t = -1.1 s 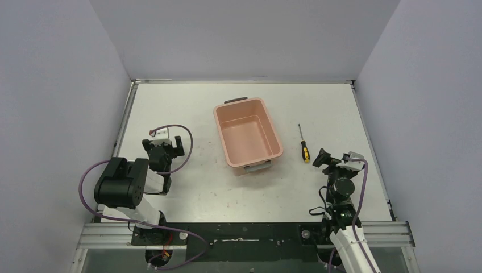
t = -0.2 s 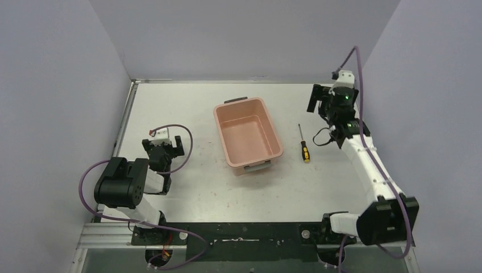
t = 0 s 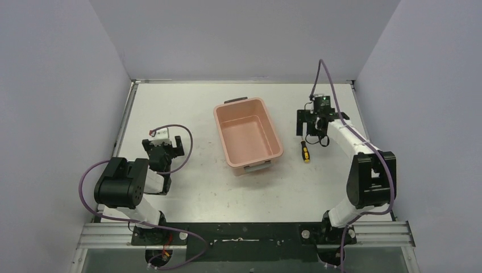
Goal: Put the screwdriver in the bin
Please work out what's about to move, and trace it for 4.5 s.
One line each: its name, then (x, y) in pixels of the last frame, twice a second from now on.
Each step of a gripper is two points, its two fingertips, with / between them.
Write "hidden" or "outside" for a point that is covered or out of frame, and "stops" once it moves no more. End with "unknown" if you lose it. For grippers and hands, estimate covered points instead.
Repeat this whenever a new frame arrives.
screwdriver with black and yellow handle: (304, 144) (304, 144) (294, 136) (260, 115) (246, 130) (249, 145) stops
right gripper: (299, 134)/(323, 134) (299, 151)/(316, 150) (292, 144)/(299, 143) (261, 128)/(269, 126) (247, 141)/(254, 138) (247, 152)/(258, 149) (245, 145)/(266, 139) (267, 124)/(300, 122) (313, 143)/(350, 147) (314, 149)/(349, 155)

